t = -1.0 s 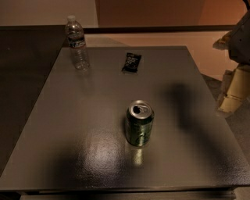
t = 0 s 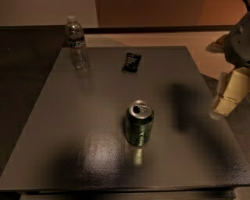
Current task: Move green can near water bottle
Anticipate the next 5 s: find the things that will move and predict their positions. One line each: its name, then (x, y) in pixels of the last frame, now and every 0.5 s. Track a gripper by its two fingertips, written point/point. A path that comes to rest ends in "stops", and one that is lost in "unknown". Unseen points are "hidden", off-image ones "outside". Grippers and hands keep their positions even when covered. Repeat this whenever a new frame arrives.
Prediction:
green soda can: (139, 123) (139, 123) (139, 123) (139, 123) (139, 123) (139, 123) (139, 122) (138, 108) (135, 90) (125, 74) (112, 66)
robot gripper: (213, 117)/(206, 49) (194, 128)/(183, 58) (174, 139)/(159, 68) (159, 148)/(141, 77) (152, 150)/(135, 85) (145, 146)/(130, 93) (138, 131)/(130, 102) (136, 115)/(129, 88) (131, 95)/(127, 70) (119, 76)/(118, 55) (104, 67)/(106, 48)

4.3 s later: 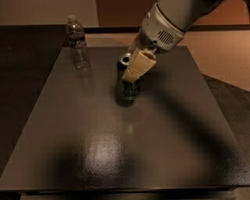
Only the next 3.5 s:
green soda can: (129, 77) (116, 69) (103, 61) (95, 57) (98, 59) (99, 60) stops
robot gripper: (123, 79)/(123, 57) (109, 70)/(110, 51) (94, 61)/(97, 44) (85, 56)/(90, 41) (89, 58)/(92, 43) (90, 60)/(94, 44) (86, 63)/(95, 43) (84, 66)/(96, 41)

